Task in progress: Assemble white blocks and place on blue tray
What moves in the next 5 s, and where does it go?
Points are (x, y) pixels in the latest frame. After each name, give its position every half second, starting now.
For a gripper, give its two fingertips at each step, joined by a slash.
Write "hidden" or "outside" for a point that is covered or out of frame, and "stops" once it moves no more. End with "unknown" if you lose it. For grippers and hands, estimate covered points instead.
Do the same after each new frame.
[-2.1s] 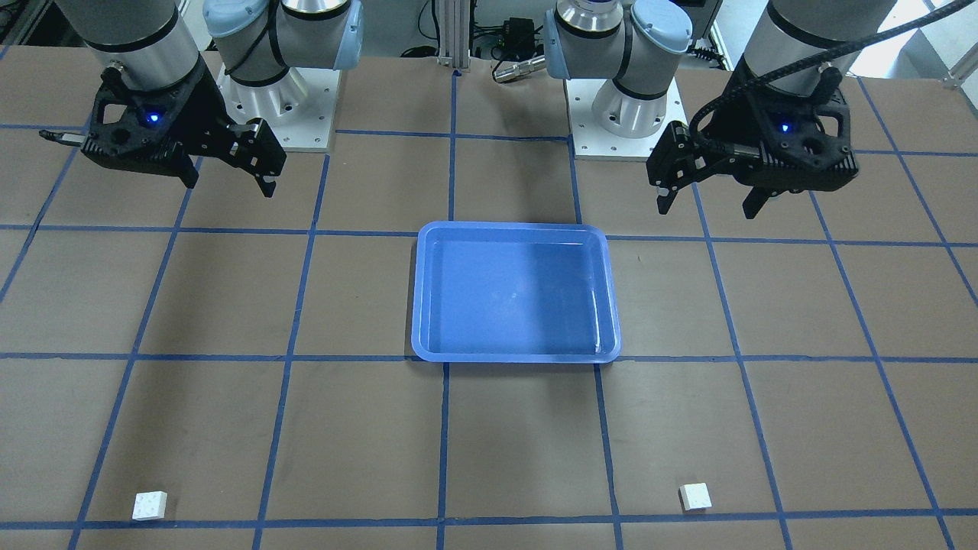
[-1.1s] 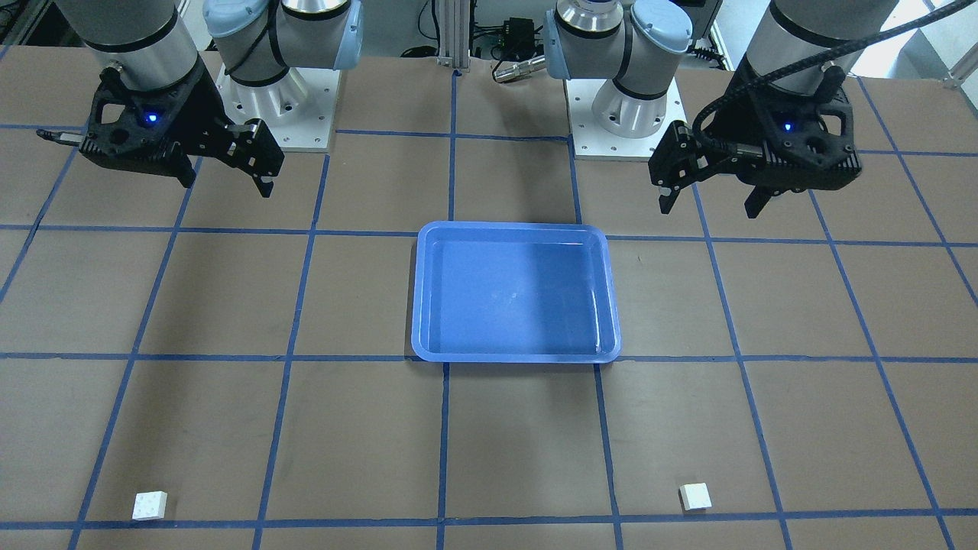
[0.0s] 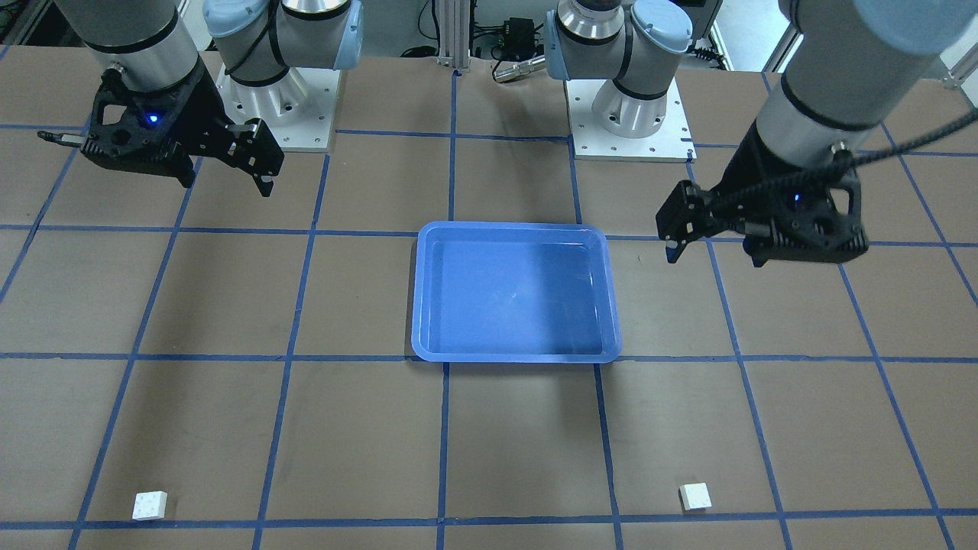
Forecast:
small white block: (695, 497) (695, 497) (695, 497) (695, 497) (695, 496) (689, 477) (645, 408) (577, 306) (548, 292) (524, 287) (507, 285)
robot's left gripper: (749, 263)/(671, 259) (746, 398)/(676, 395) (743, 468)/(681, 468) (730, 485)/(672, 485) (718, 489)/(674, 490) (705, 483)/(684, 485) (657, 401)/(635, 400) (592, 309)/(570, 309) (534, 282)/(515, 282) (521, 282)/(503, 284) (518, 281)/(500, 284)
robot's right gripper: (267, 192)/(196, 184) (267, 195)/(196, 187) (251, 219)/(179, 234) (199, 285)/(128, 328) (156, 352)/(94, 410) (128, 401)/(84, 470) (113, 444)/(80, 515) (113, 464)/(84, 535) (109, 484)/outside (137, 480)/(121, 548) (150, 477)/(138, 540)

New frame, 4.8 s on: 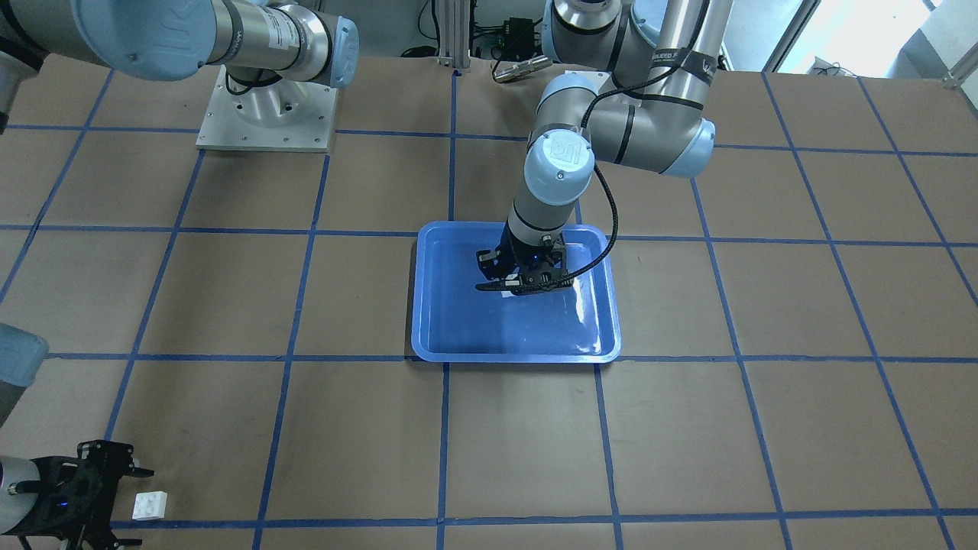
small white block: (150, 506) (150, 505) (148, 504) (161, 477) (175, 449) (221, 380) (270, 324) (327, 302) (383, 292) (413, 289) (443, 289)
robot's left gripper: (518, 281)/(500, 283) (525, 281)/(495, 284) (533, 282)/(491, 282) (532, 284)/(491, 284) (531, 288)/(490, 288) (535, 296)/(493, 295) (542, 295)/(499, 295) (550, 290)/(509, 292) (559, 287)/(523, 291) (547, 287)/(536, 288) (528, 286)/(527, 286)
robot's right gripper: (148, 476)/(135, 542) (148, 485)/(140, 529) (144, 493)/(139, 520) (143, 477)/(136, 505) (173, 433)/(165, 462) (220, 365)/(213, 393) (269, 307)/(263, 332) (321, 286)/(315, 308) (379, 284)/(374, 304) (407, 280)/(405, 299) (437, 283)/(436, 301)

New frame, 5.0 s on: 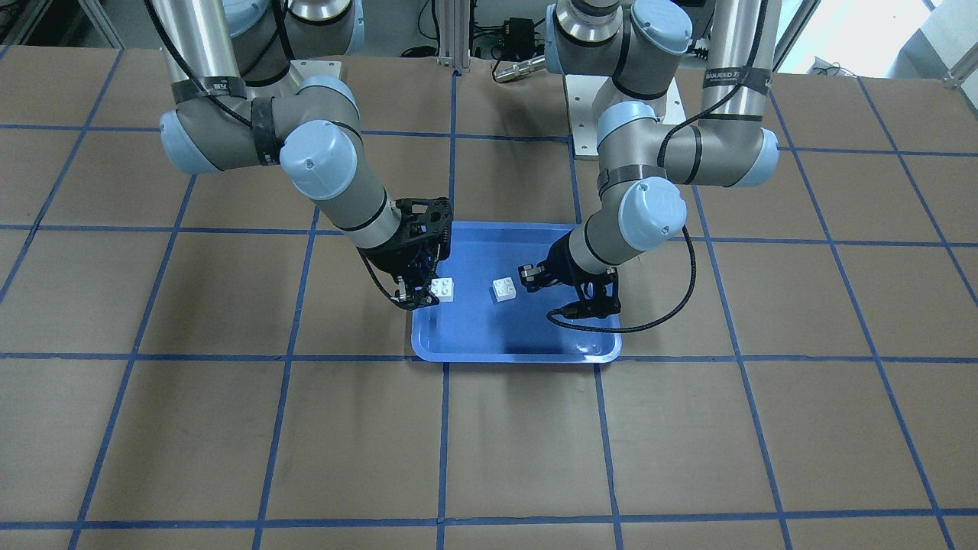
small white block: (442, 289) (455, 289) (469, 289) stops
robot's left gripper: (529, 287)/(528, 287) (521, 285)/(521, 285) (520, 286)/(519, 286) (516, 284)/(516, 284) (515, 283)/(514, 283) (511, 282)/(511, 282) stops
robot's right gripper: (435, 283)/(434, 301) (456, 281)/(454, 299) (462, 281)/(461, 299) (469, 289)/(468, 307) (473, 288)/(472, 306) (473, 287)/(472, 304) (474, 284)/(474, 301) (476, 277)/(474, 305) (475, 268)/(472, 310) (475, 262)/(466, 306) (468, 259)/(458, 303)

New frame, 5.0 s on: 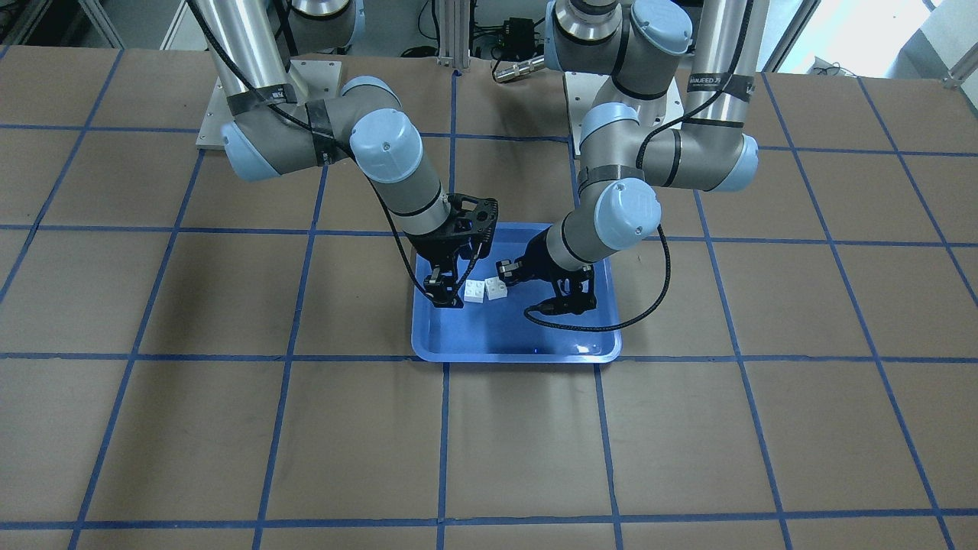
robot's left gripper: (507, 281)/(507, 281) (507, 281)/(506, 281) (506, 284)/(506, 284) (506, 285)/(506, 285) (506, 288)/(505, 288) (504, 288)/(503, 288) (502, 288)/(502, 288) (504, 291)/(503, 291) (528, 298)/(528, 298) (593, 281)/(593, 281) (636, 248)/(635, 248)
robot's right gripper: (468, 259)/(458, 303) (460, 261)/(445, 304) (434, 258)/(398, 295) (394, 254)/(340, 280) (345, 251)/(279, 268) (313, 231)/(244, 231) (299, 197)/(228, 190) (297, 181)/(228, 172) (259, 193)/(190, 183) (256, 213)/(185, 200) (268, 213)/(197, 200)

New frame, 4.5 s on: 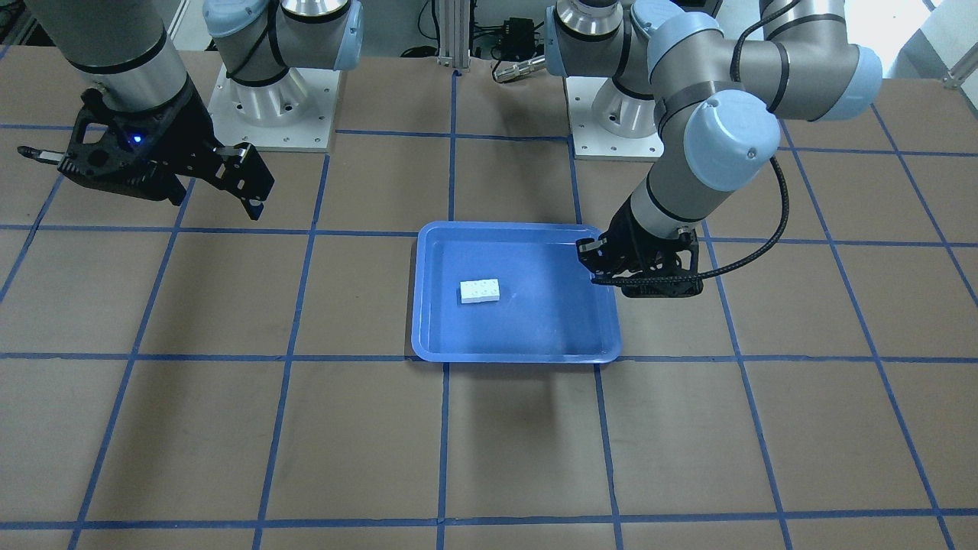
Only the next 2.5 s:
robot's left gripper: (598, 278)/(597, 278) (638, 245)/(638, 245) (678, 219)/(649, 218) (725, 208)/(647, 201) stops
robot's right gripper: (257, 214)/(186, 201) (268, 213)/(197, 200) (268, 211)/(197, 198) (268, 202)/(197, 189) (268, 196)/(197, 183) (270, 188)/(199, 176)

